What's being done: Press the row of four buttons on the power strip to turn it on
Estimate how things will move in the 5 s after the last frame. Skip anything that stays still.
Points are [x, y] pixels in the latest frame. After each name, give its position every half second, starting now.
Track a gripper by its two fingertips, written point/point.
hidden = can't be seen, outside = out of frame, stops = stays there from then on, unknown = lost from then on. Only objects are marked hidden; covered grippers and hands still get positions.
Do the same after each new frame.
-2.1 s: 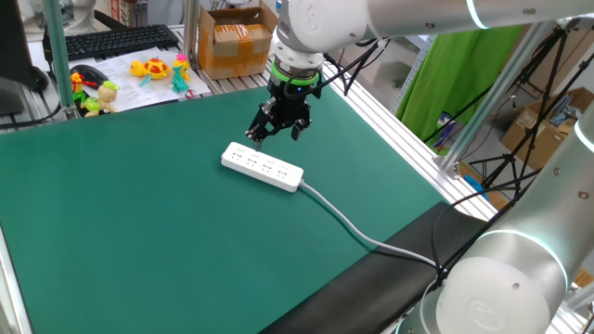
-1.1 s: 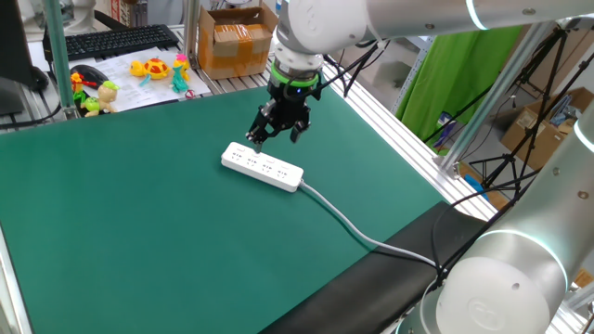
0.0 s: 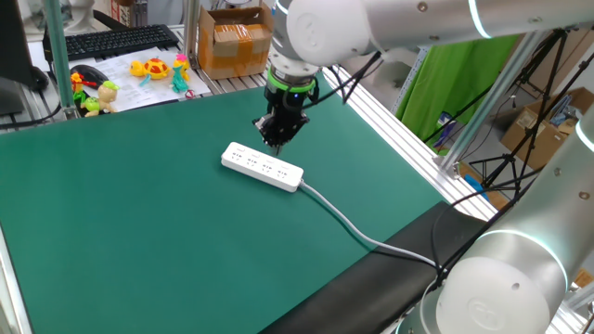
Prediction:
gripper: [272, 153]/[273, 152] [272, 135]/[272, 135] [285, 135]/[285, 135] [284, 136]/[284, 136] [284, 136]/[284, 136] [284, 137]/[284, 137] [284, 136]/[284, 136] [285, 137]/[285, 137] [292, 137]/[292, 137] [311, 146]/[311, 146] [311, 159]/[311, 159]

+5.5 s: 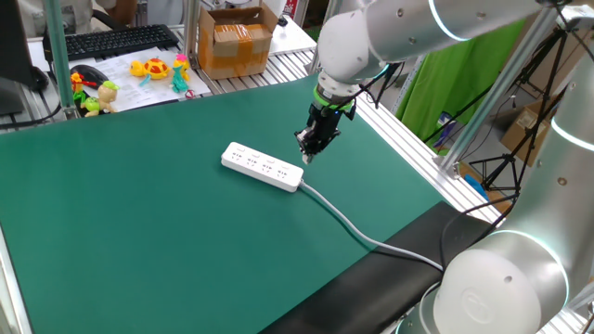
gripper: [303, 160]/[303, 160] [299, 163]/[299, 163] [295, 163]/[295, 163] [295, 163]/[295, 163] [296, 164]/[296, 164] [296, 164]/[299, 163] [291, 166]/[300, 160] stops

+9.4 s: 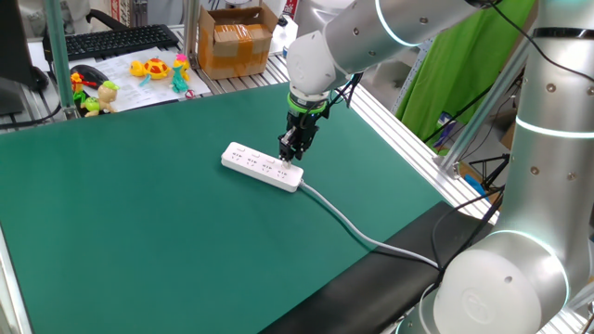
gripper: [288, 166]/[297, 160] [281, 166]/[291, 160] [278, 164]/[289, 158] [274, 161]/[284, 155] stops

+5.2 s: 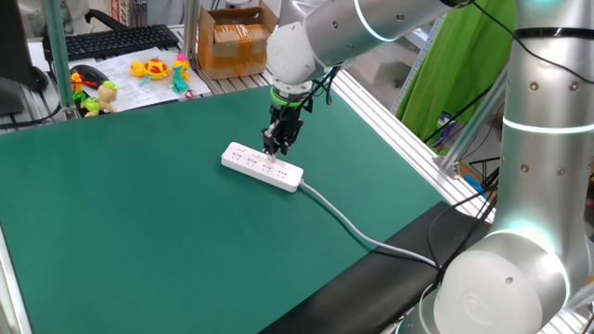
gripper: [273, 161]/[283, 155] [272, 161]/[283, 155] [272, 161]/[282, 155] [268, 160]/[278, 155] [264, 157]/[275, 152] stops

